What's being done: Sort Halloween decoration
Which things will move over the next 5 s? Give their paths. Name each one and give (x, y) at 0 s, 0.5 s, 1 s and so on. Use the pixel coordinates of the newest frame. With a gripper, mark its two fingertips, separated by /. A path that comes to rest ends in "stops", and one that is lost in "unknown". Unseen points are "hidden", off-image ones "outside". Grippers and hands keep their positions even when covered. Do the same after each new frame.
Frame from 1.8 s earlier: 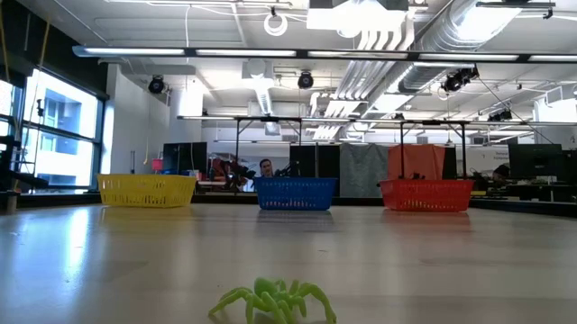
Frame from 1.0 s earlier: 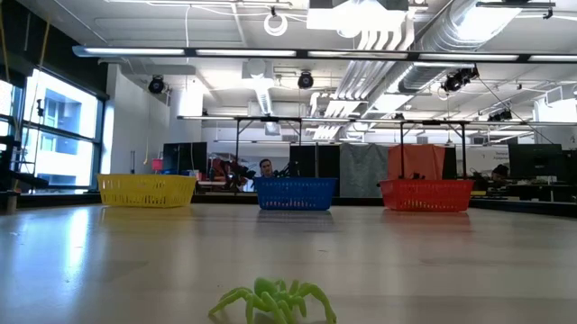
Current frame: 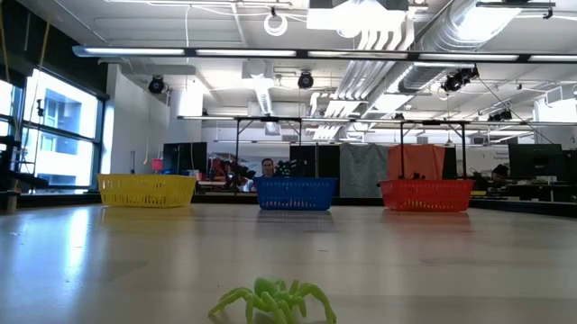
small orange decoration: hidden hidden hidden (154, 93) (286, 115) (290, 129) (294, 154) hidden hidden hidden hidden
robot's left gripper: outside outside outside (163, 99)/(163, 99) (294, 119)/(295, 119) (287, 135)/(287, 135) (289, 155)/(289, 155) (288, 183)/(288, 183) (284, 184)/(293, 183) (285, 179)/(297, 178) (255, 101)/(267, 94)

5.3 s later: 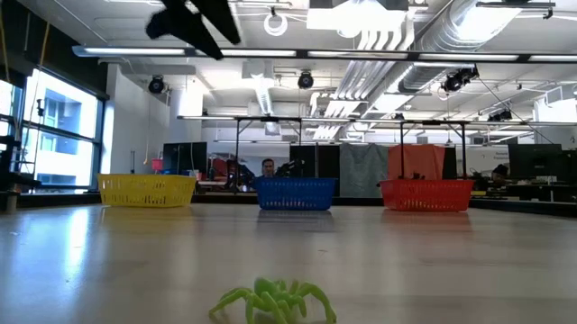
robot's left gripper: (224, 59)/(238, 46) (57, 60)/(59, 31) outside outside outside outside outside outside outside (142, 34)/(142, 34) (270, 86)/(270, 86)

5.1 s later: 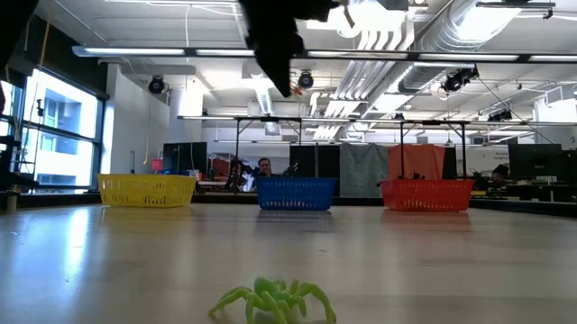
small orange decoration: (296, 90) (304, 120) (311, 120) (312, 160) (310, 173) hidden hidden hidden hidden hidden hidden
robot's left gripper: (285, 95)/(285, 95) (297, 123)/(297, 123) (305, 123)/(305, 123) (304, 163)/(304, 163) (302, 168)/(303, 168) (295, 164)/(301, 162) (232, 68)/(235, 63) outside (187, 33)/outside (254, 172)/(199, 168) (259, 260)/(193, 283)

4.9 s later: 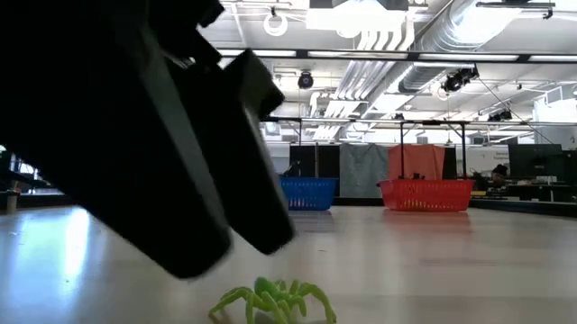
green toy spider: (273, 302) (286, 307) (309, 302) (301, 279) (276, 171) hidden (399, 48) (387, 69) (377, 87) (374, 91) (378, 86)
robot's left gripper: (267, 240)/(204, 252) (284, 305)/outside outside (232, 293)/(232, 293) (236, 160)/(235, 160) outside (374, 31)/(374, 31) (387, 64)/(387, 64) (375, 78)/(375, 78) (377, 77)/(377, 77) (382, 71)/(382, 71)

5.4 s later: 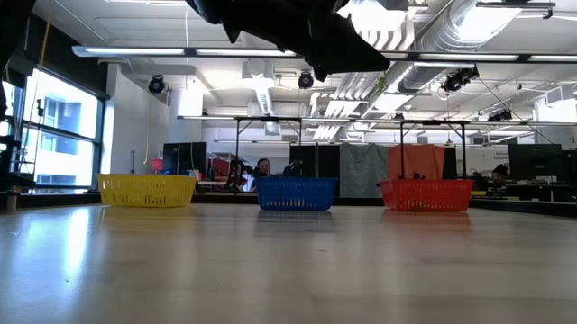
green toy spider: (382, 82) (382, 82) (382, 83) (382, 83) (382, 83) (384, 80) (385, 77) (386, 76) (389, 72) (390, 70) (392, 68)
robot's left gripper: (385, 67)/(385, 67) (385, 67)/(385, 67) (385, 67)/(385, 67) (385, 67)/(385, 67) (385, 66)/(385, 66) (388, 61)/(388, 61) (388, 61)/(388, 61) (389, 59)/(389, 59) (391, 54)/(391, 54) (394, 51)/(394, 51) (394, 51)/(394, 51)
robot's right gripper: outside outside outside outside/(420, 4) (450, 29)/(461, 37) (443, 48)/(454, 56) (440, 62)/(451, 70) (445, 54)/(454, 68) (448, 49)/(456, 66) (412, 123)/(422, 123) (425, 83)/(429, 82)

